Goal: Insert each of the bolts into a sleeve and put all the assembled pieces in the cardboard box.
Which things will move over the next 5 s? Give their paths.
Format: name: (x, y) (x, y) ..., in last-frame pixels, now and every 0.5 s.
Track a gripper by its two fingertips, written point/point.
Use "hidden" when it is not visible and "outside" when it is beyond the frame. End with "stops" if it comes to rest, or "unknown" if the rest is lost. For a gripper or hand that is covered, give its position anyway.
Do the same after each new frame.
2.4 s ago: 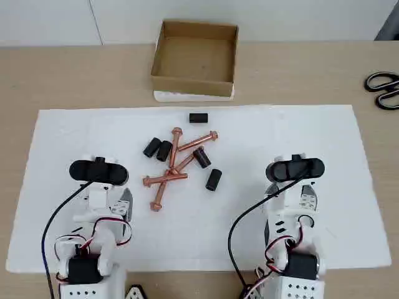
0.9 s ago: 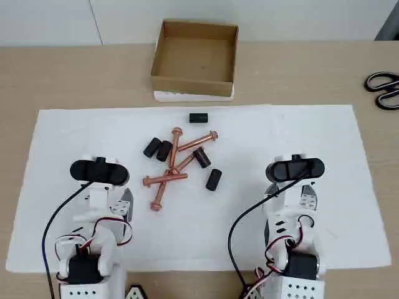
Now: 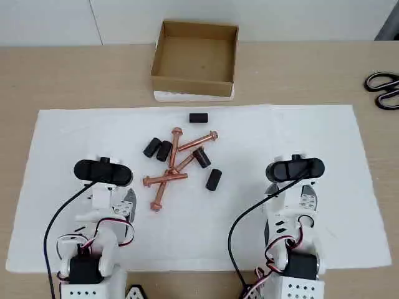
right gripper: (276, 183)/(308, 184) (282, 180)/(318, 180) (289, 177)/(329, 176) (334, 125)/(382, 128) (280, 125)/(315, 126) (229, 149)/(256, 145) (214, 169)/(239, 163) (211, 174)/(235, 167) (216, 169)/(240, 162) (232, 147)/(255, 144) (235, 147)/(256, 142)

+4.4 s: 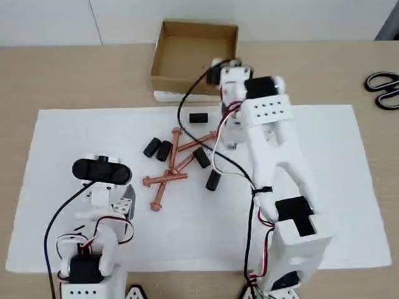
black sleeve: (214, 179) (214, 179) (214, 179) (214, 179) (214, 179) (213, 180) (213, 180) (218, 174) (230, 158) stops
right gripper: (231, 147)/(254, 145) (239, 146)/(259, 141) (221, 151)/(242, 145) (213, 164)/(233, 157) (206, 174)/(226, 167) (206, 175)/(226, 170) (207, 176)/(224, 172) (211, 169)/(225, 168) (223, 154)/(237, 153) stops

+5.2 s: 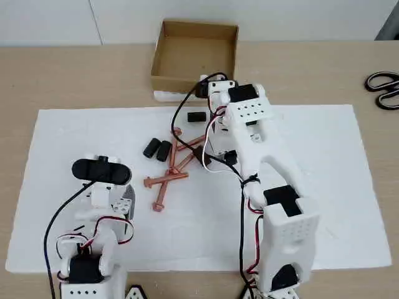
black sleeve: (231, 157) (233, 161) (231, 166) (231, 166) hidden hidden (244, 160) (244, 155) (244, 148) (246, 143) (254, 142)
left gripper: (98, 184)/(130, 184) (98, 184)/(130, 184) (98, 184)/(130, 184) (98, 184)/(130, 184) (98, 184)/(130, 184) (98, 184)/(130, 184) (98, 184)/(130, 184) (97, 183)/(129, 183) (95, 182)/(128, 181) (89, 171)/(122, 172) (91, 145)/(122, 145)
right gripper: (223, 154)/(238, 151) (225, 158)/(240, 155) (224, 164)/(239, 160) (225, 163)/(240, 159) (229, 162)/(243, 158) (232, 161)/(247, 157) (236, 160)/(250, 156) (236, 155)/(251, 151) (237, 148)/(251, 144) (239, 143)/(253, 139) (247, 142)/(261, 138)

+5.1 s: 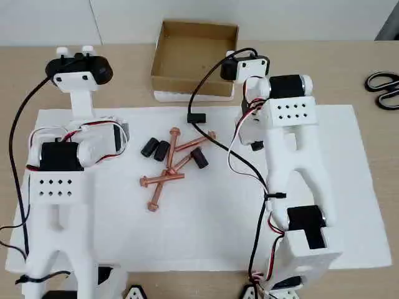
copper bolt: (162, 179) (162, 179) (162, 179) (162, 179) (162, 179) (162, 178) (163, 174) (163, 174) (158, 180) (148, 178) (135, 172)
left gripper: (91, 140)/(122, 140) (135, 160)/(162, 167) (140, 171)/(165, 163) (145, 183)/(163, 170) (146, 185)/(161, 170) (147, 186)/(158, 171) (150, 176)/(155, 169) (150, 175)/(155, 168) (146, 177)/(152, 171) (138, 173)/(145, 168) (128, 164)/(135, 161)

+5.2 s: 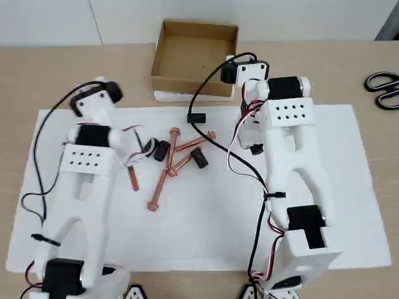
black sleeve: (256, 146) (256, 146) (256, 146) (256, 146) (256, 146) (256, 146) (256, 146) hidden (276, 126) hidden hidden
copper bolt: (130, 169) (120, 174) (125, 183) (124, 182) (124, 183) (126, 183) (124, 176) (117, 163) (125, 155) (134, 152) (140, 135)
left gripper: (123, 161)/(132, 158) (119, 163)/(127, 166) (123, 171)/(132, 173) (123, 171)/(133, 174) (124, 171)/(137, 174) (125, 171)/(135, 174) (122, 164)/(130, 167) (116, 151)/(124, 153) (124, 143)/(132, 145) (131, 138)/(140, 139) (136, 120)/(145, 121)
right gripper: (248, 146)/(262, 142) (248, 146)/(262, 142) (248, 146)/(262, 142) (248, 146)/(262, 142) (248, 146)/(262, 142) (248, 146)/(262, 142) (248, 146)/(262, 142) (254, 132)/(269, 128) (264, 127)/(280, 122) (272, 149)/(288, 143) (268, 153)/(286, 148)

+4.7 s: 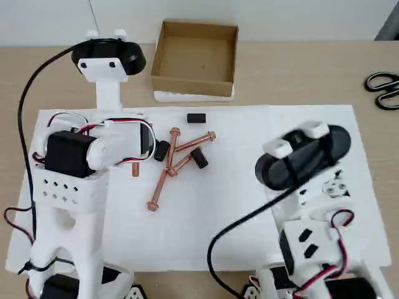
black sleeve: hidden hidden (262, 145) (245, 153) (229, 161) stops
copper bolt: (136, 151) (143, 124) (157, 110) (181, 114) (205, 118) (213, 121) (217, 118) (223, 121) (226, 124) stops
left gripper: (132, 136)/(141, 136) (139, 109)/(148, 110) (152, 96)/(163, 97) (177, 104)/(187, 105) (201, 111)/(212, 112) (208, 113)/(220, 113) (212, 111)/(225, 111) (218, 113)/(232, 113) (221, 116)/(235, 117) stops
right gripper: (274, 162)/(291, 156) (265, 146)/(282, 143) (252, 141)/(270, 138) (235, 149)/(253, 146) (219, 158)/(236, 154) stops

